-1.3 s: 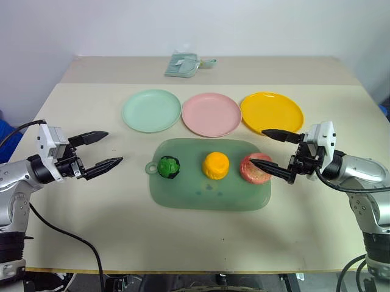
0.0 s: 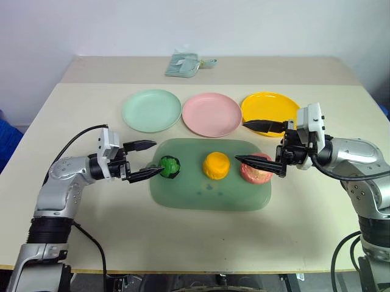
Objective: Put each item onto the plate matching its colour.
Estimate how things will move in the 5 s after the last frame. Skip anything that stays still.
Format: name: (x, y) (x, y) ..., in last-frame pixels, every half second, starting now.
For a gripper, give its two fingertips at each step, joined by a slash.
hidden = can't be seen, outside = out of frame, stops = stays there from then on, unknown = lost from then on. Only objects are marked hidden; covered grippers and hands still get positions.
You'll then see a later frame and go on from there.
green and black toy vegetable: (169, 167) (169, 166) (166, 158) (154, 133) (142, 107) (135, 106) (132, 106) (132, 106) (133, 106) (124, 108) (126, 107)
yellow round toy food: (216, 165) (216, 165) (216, 165) (216, 165) (216, 165) (214, 165) (212, 165) (205, 156) (209, 96) (264, 102) (266, 105)
pinkish red apple: (256, 168) (256, 168) (256, 168) (256, 168) (256, 168) (254, 168) (252, 167) (252, 167) (253, 167) (247, 165) (249, 166)
left gripper: (157, 143)/(165, 168) (171, 151)/(175, 171) (175, 151)/(178, 162) (156, 123)/(167, 127) (136, 94)/(155, 93) (143, 110)/(157, 127) (149, 137)/(155, 162) (149, 144)/(154, 171) (149, 127)/(157, 153) (146, 127)/(156, 150) (148, 143)/(154, 169)
right gripper: (242, 124)/(235, 156) (240, 126)/(232, 158) (238, 123)/(229, 155) (229, 108)/(215, 138) (221, 92)/(202, 120) (208, 113)/(195, 143) (201, 134)/(193, 164) (201, 137)/(193, 163) (211, 83)/(199, 101) (262, 86)/(248, 97) (262, 123)/(252, 144)

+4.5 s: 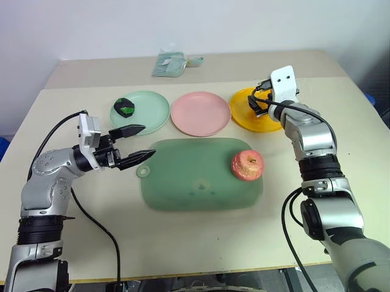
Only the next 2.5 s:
pinkish red apple: (247, 165) (249, 166) (251, 168) (247, 131) (232, 106) (218, 116)
left gripper: (146, 127)/(156, 150) (148, 143)/(154, 169) (153, 155)/(155, 183) (150, 137)/(158, 161) (146, 122)/(162, 141) (147, 123)/(165, 141)
right gripper: (262, 86)/(248, 97) (262, 123)/(252, 144) (255, 146)/(249, 171) (250, 117)/(238, 138) (237, 95)/(222, 110) (227, 94)/(206, 112)

